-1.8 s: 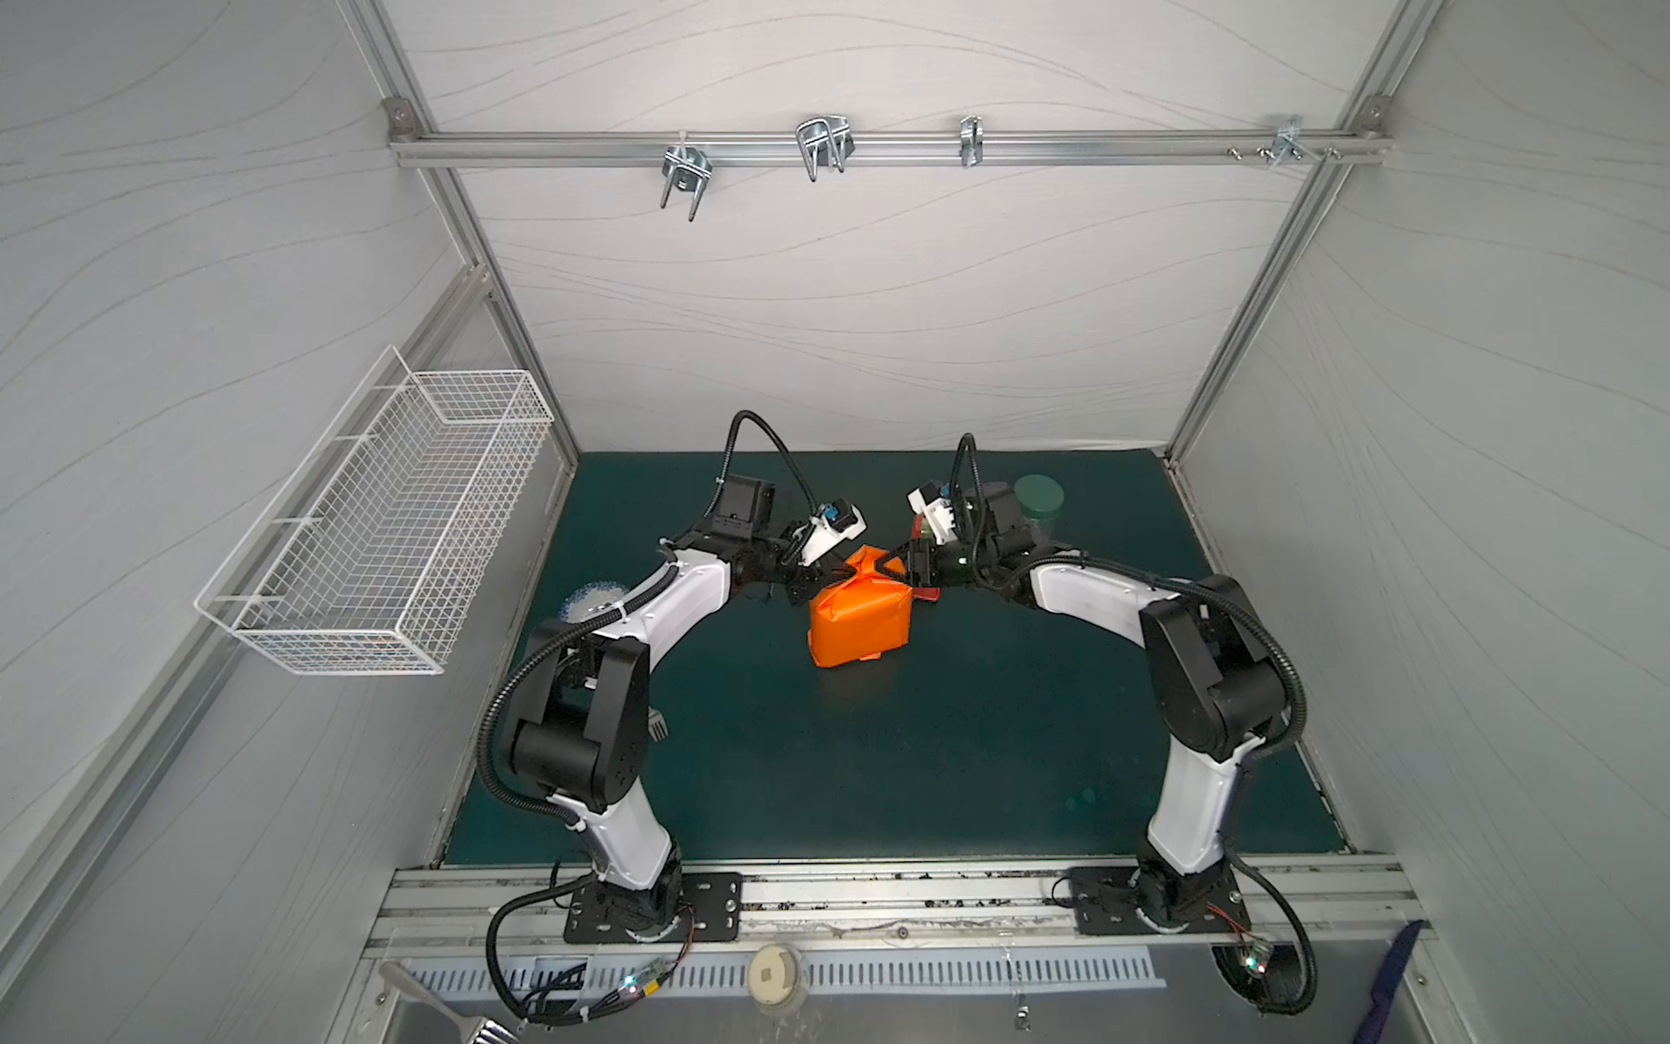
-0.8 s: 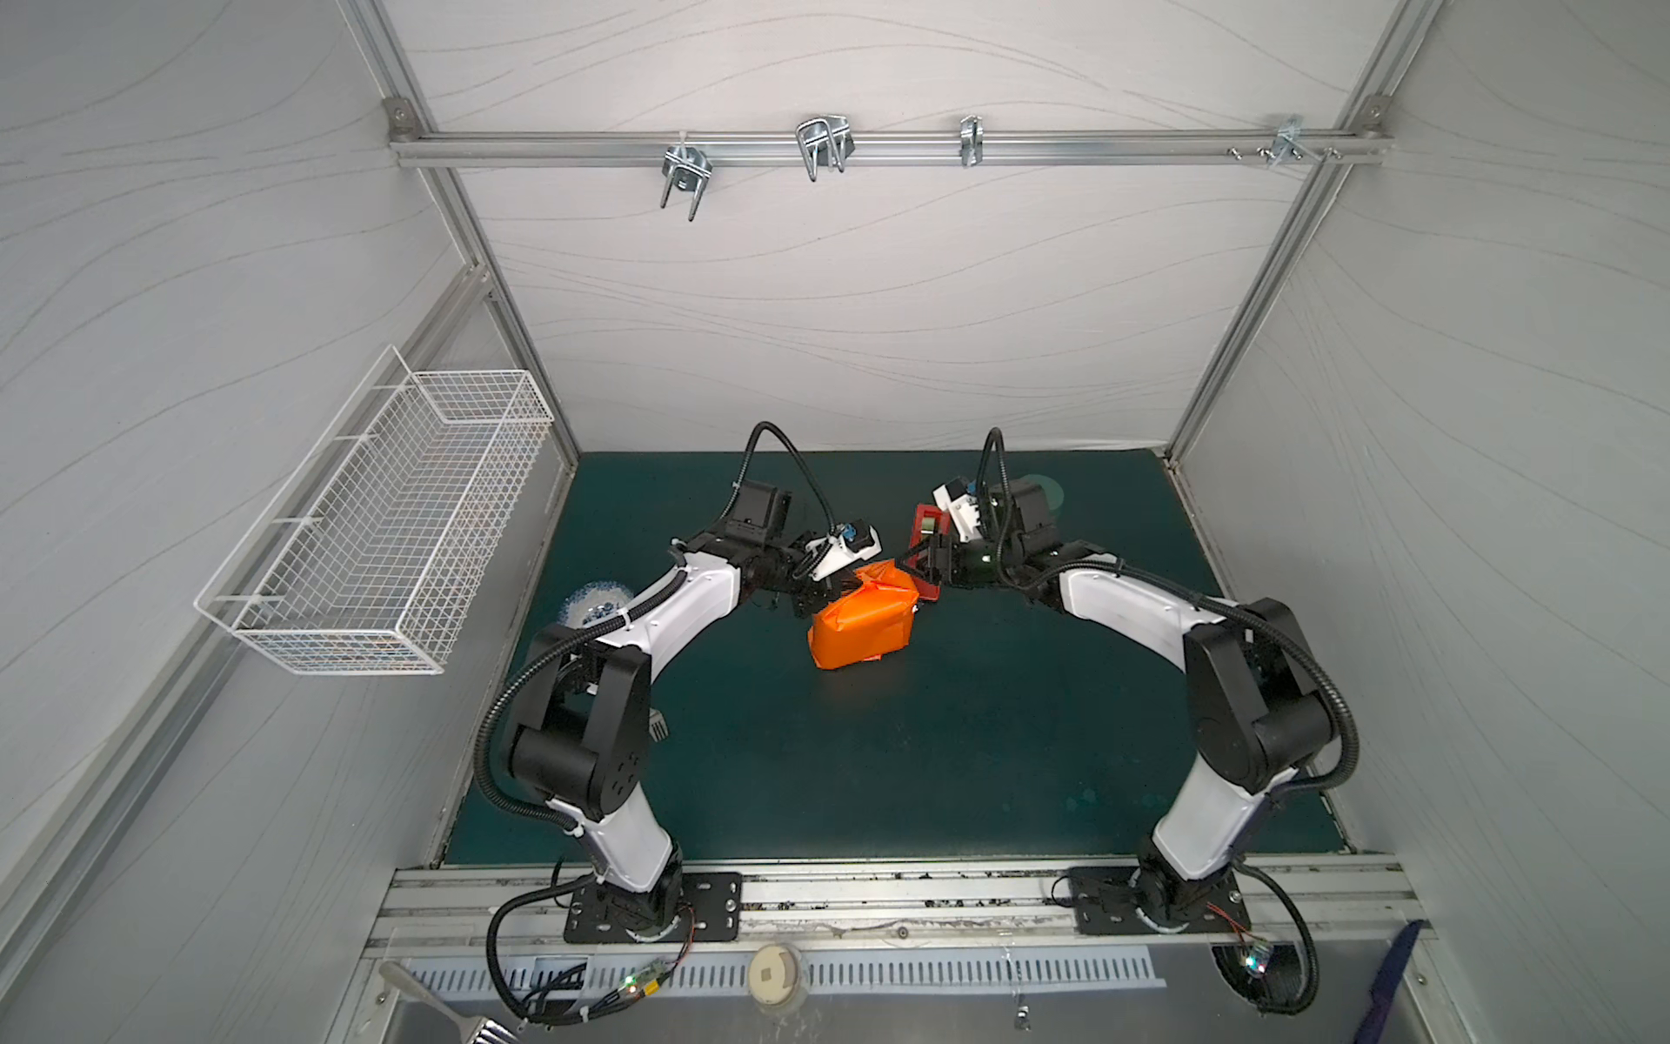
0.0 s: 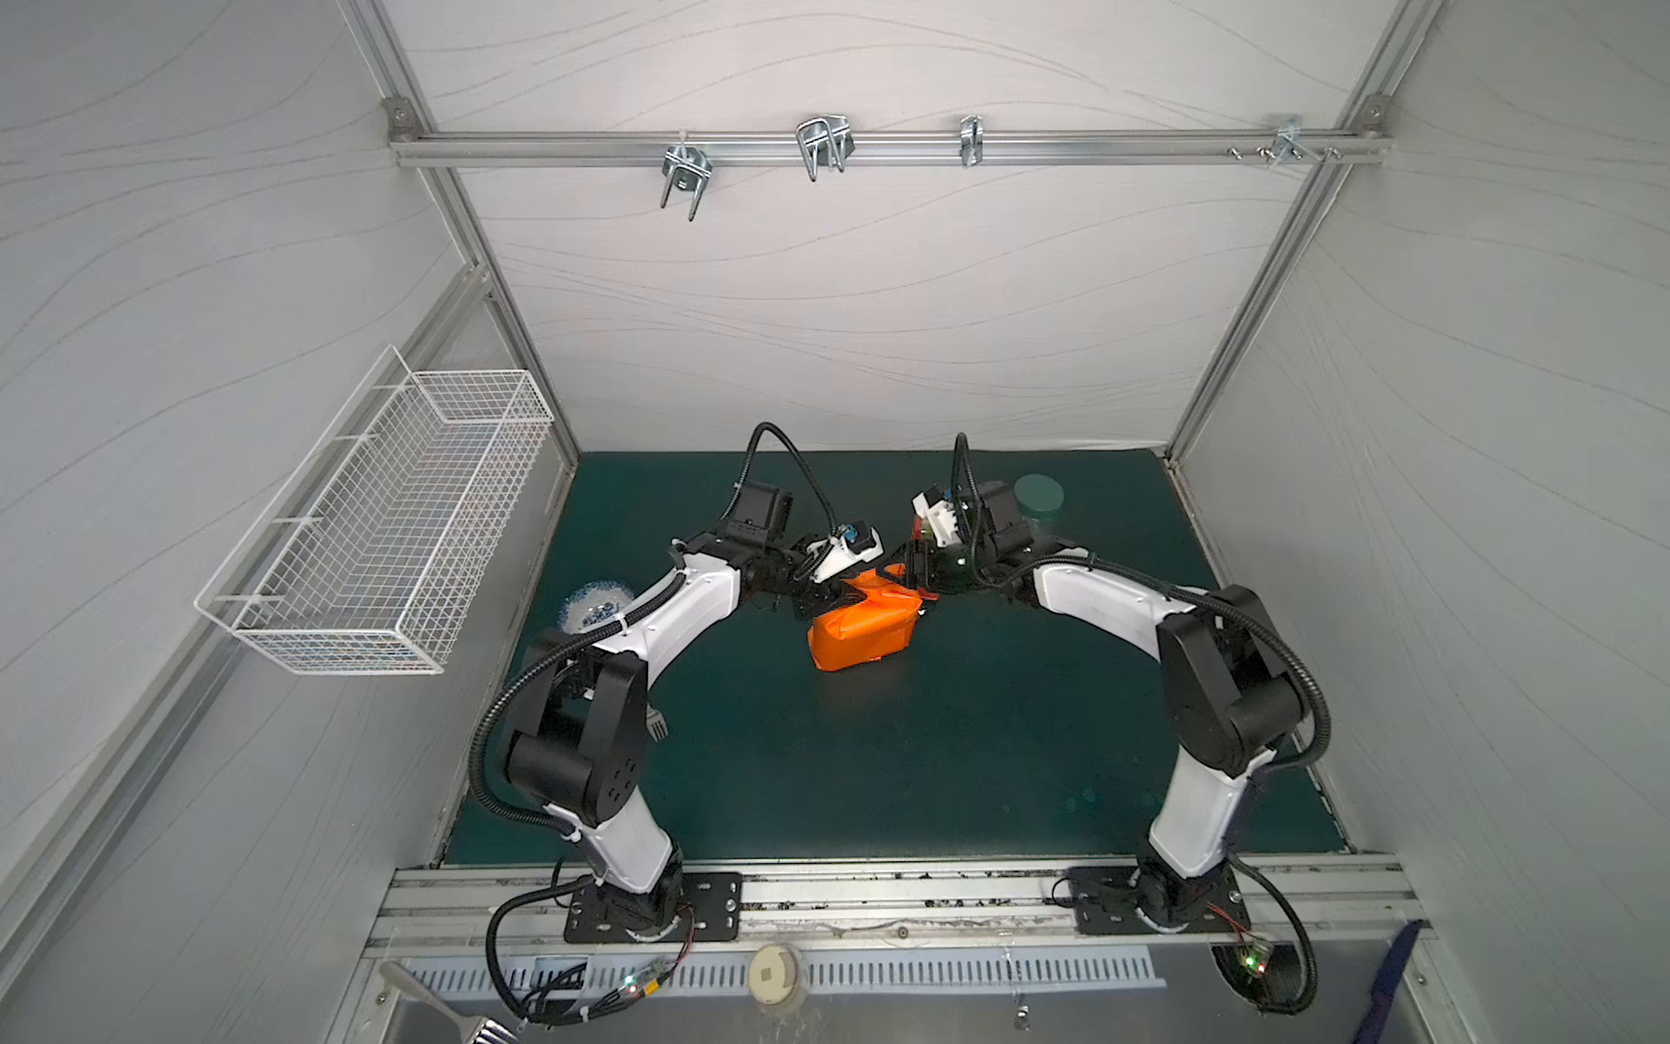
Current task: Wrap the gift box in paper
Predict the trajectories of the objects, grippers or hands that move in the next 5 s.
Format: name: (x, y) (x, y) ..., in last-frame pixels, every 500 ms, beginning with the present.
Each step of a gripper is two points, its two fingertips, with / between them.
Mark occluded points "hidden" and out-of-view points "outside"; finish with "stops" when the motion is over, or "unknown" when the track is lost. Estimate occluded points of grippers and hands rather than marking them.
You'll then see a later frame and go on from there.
robot's left gripper: (860, 576)/(866, 599) (832, 574)/(861, 590) (812, 584)/(853, 571) (816, 600)/(857, 592) (817, 599)/(857, 593) (823, 612)/(862, 598) (828, 623)/(868, 614) stops
robot's right gripper: (875, 571)/(900, 571) (876, 573)/(900, 571) (875, 574)/(898, 572) (875, 575)/(900, 574) (872, 592)/(899, 595) (873, 601)/(896, 603) (871, 602)/(895, 605) (871, 607)/(897, 610) (869, 606)/(893, 610) (869, 606)/(893, 609) (927, 557)/(947, 567)

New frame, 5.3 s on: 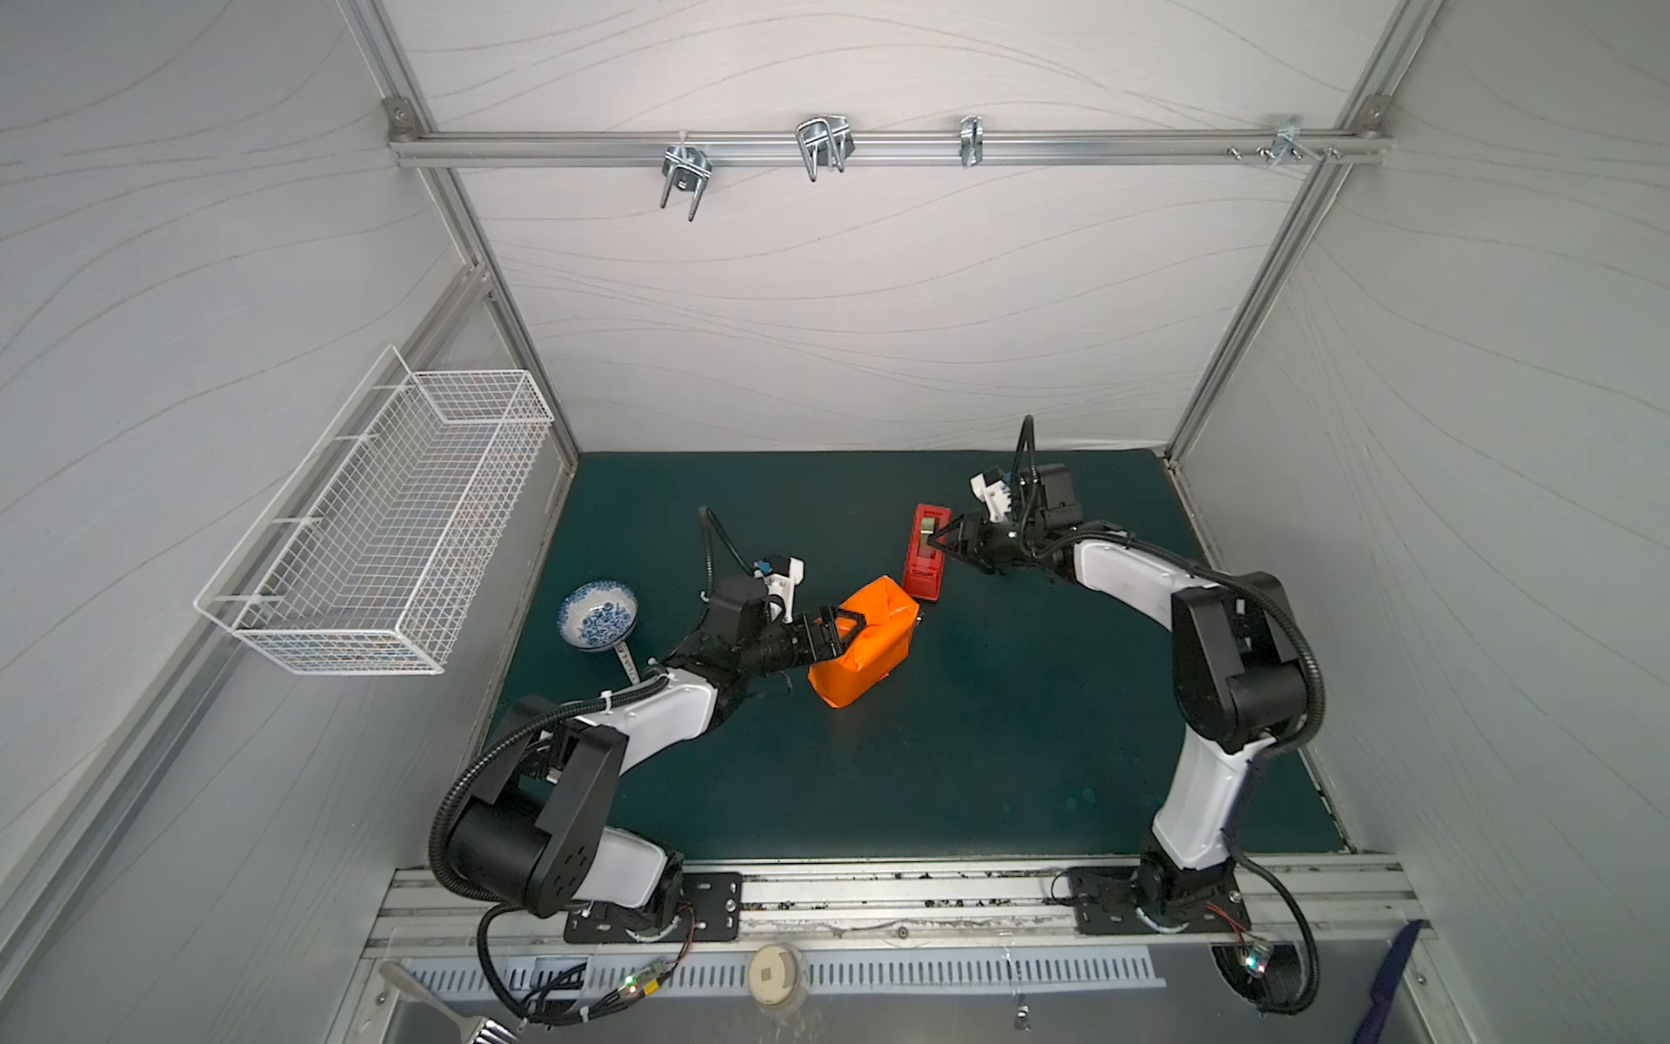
robot's right gripper: (926, 539)/(940, 546) (918, 550)/(929, 556) (918, 554)/(918, 554) (915, 553)/(915, 553) (913, 559)/(913, 559) (909, 579)/(909, 579) (913, 590)/(913, 590) (935, 606)/(935, 606) (915, 567)/(915, 567) (875, 617)/(875, 617) (870, 611)/(870, 611)

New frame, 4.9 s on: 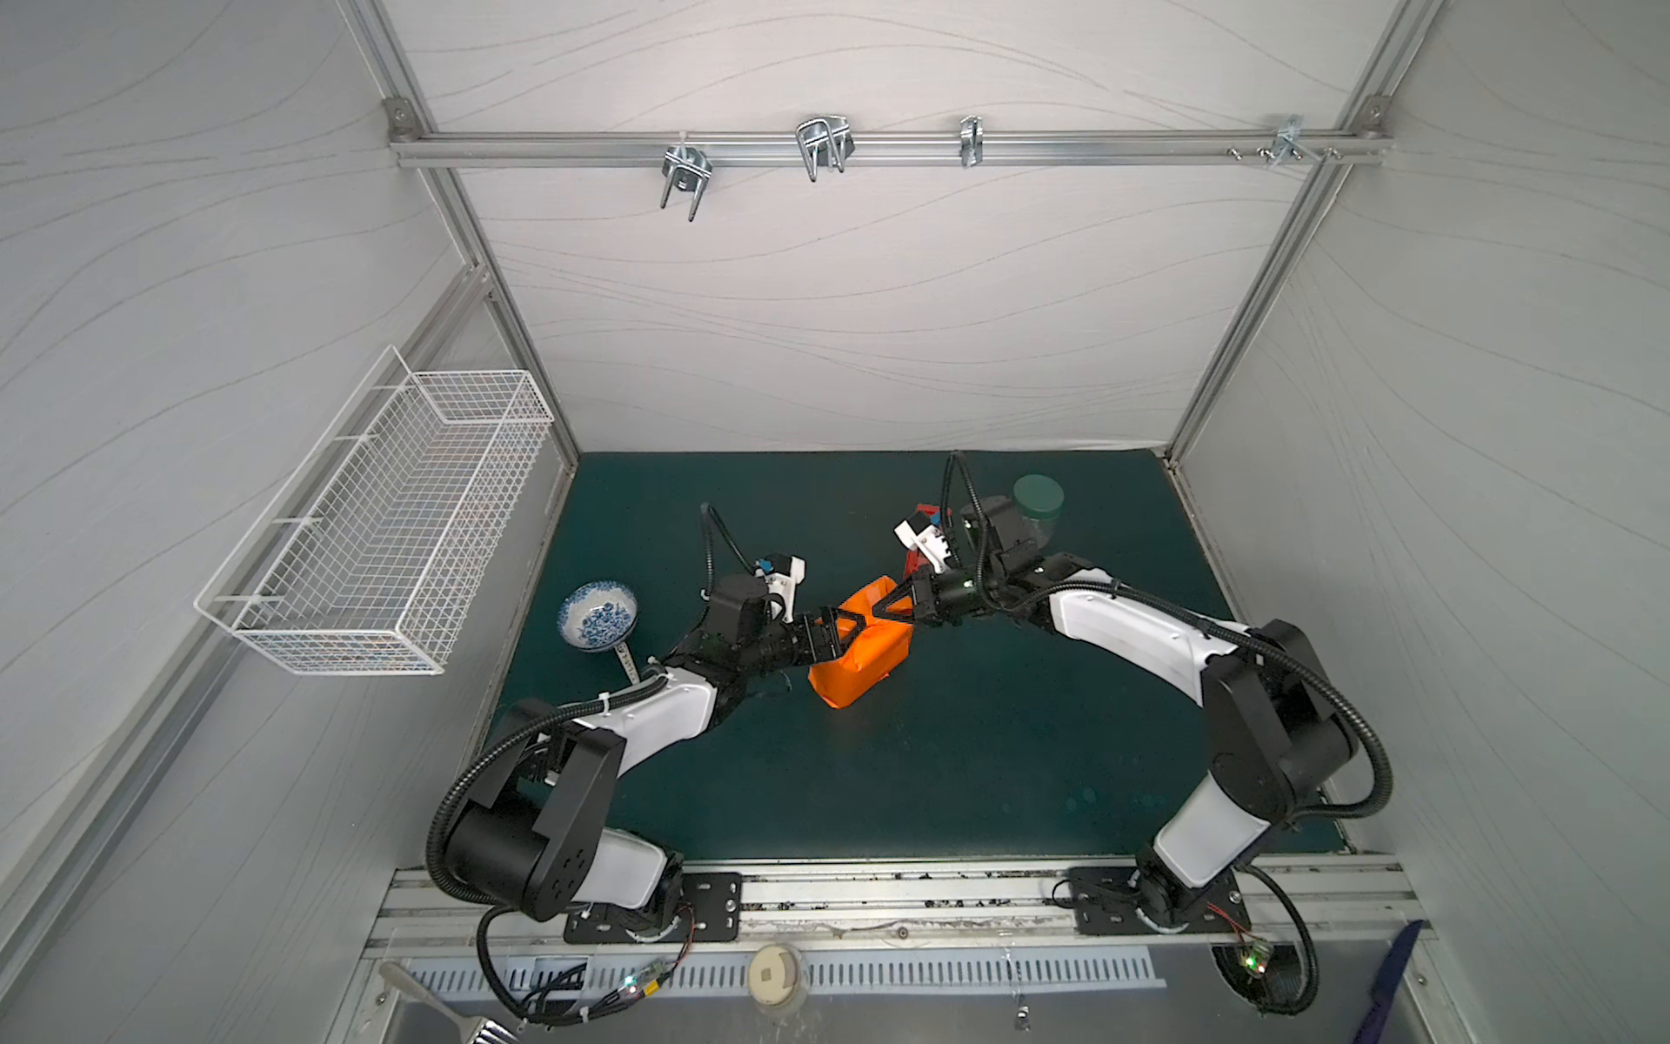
robot's right gripper: (869, 610)/(869, 610) (872, 616)/(872, 616) (873, 615)/(873, 615) (874, 614)/(874, 614) (871, 610)/(877, 606) (868, 597)/(881, 588) (889, 595)/(904, 584) (879, 621)/(882, 618) (864, 612)/(866, 611) (859, 601)/(863, 599) (872, 613)/(878, 610)

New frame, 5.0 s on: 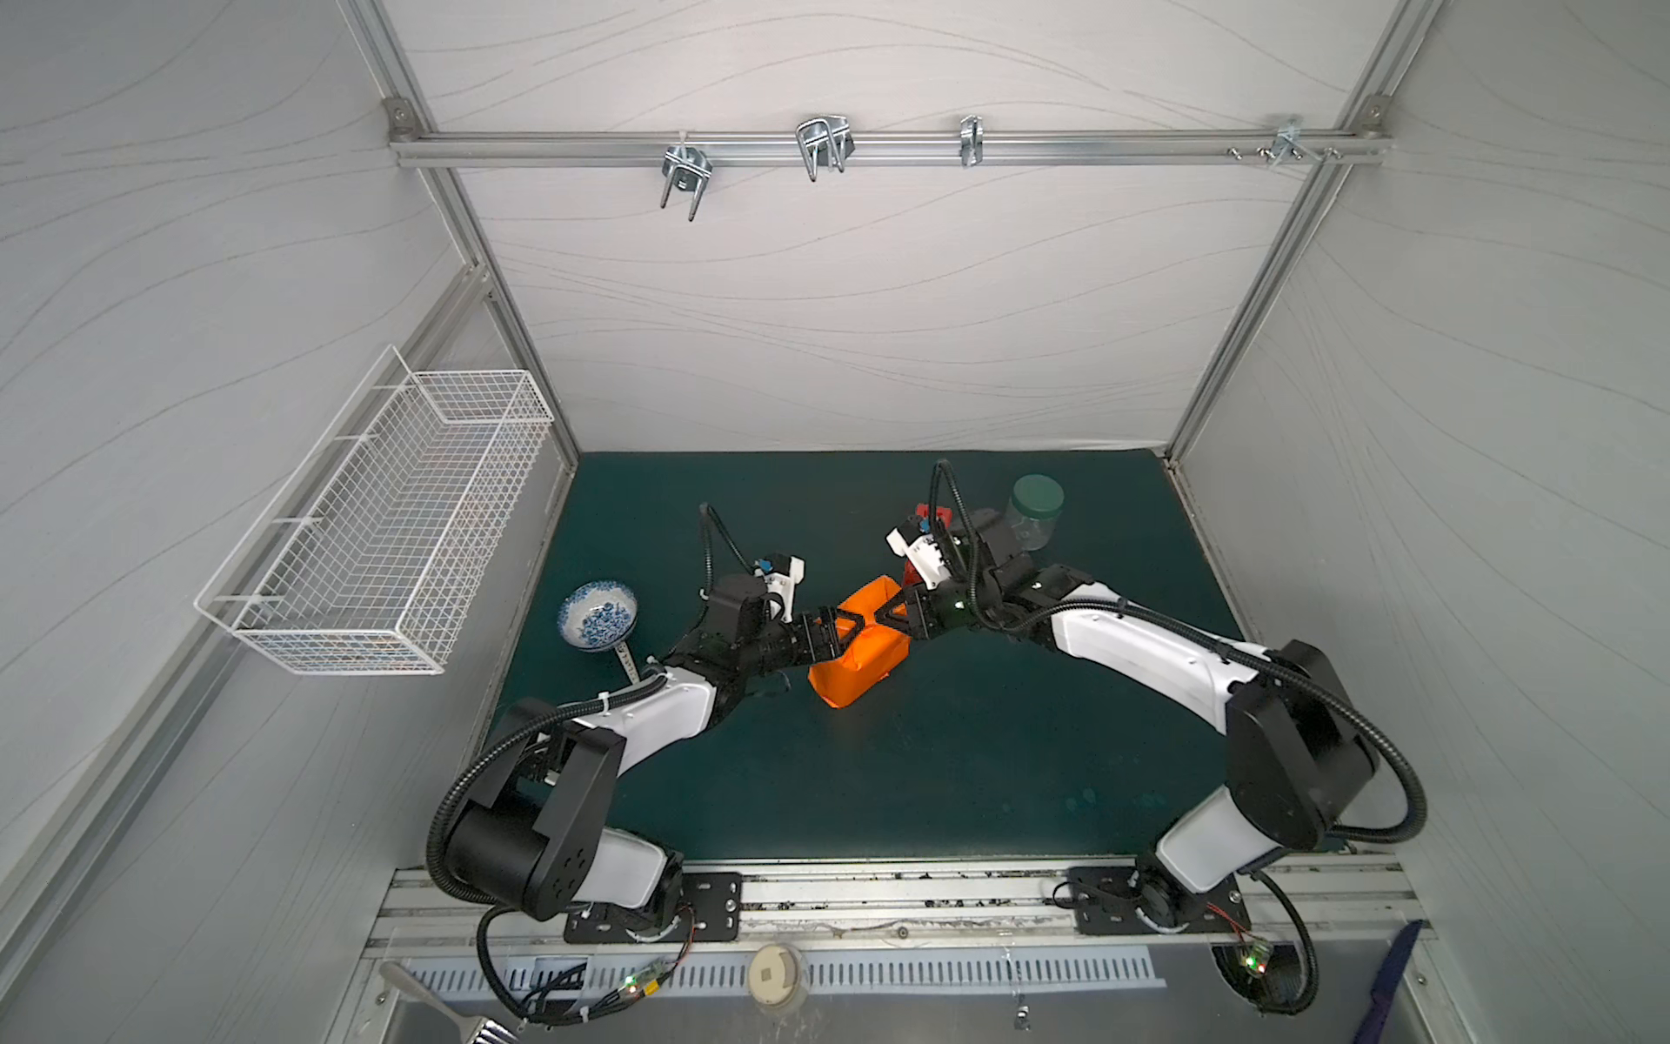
orange paper-wrapped gift box: (864, 642) (864, 642) (861, 642) (850, 631) (820, 603) (816, 596) (835, 616) stops
robot's left gripper: (822, 630)/(862, 623) (822, 630)/(862, 623) (818, 598)/(862, 588) (784, 583)/(830, 572) (747, 603)/(795, 585) (742, 608)/(785, 578) (791, 615)/(831, 591) (693, 583)/(749, 558) (655, 589)/(720, 584) stops
robot's right gripper: (873, 614)/(879, 611) (878, 627)/(883, 625) (901, 649)/(911, 643) (859, 620)/(869, 616) (845, 589)/(861, 584) (835, 575)/(866, 572) (857, 633)/(883, 631) (985, 563)/(1043, 561) (1070, 592)/(1136, 596) stops

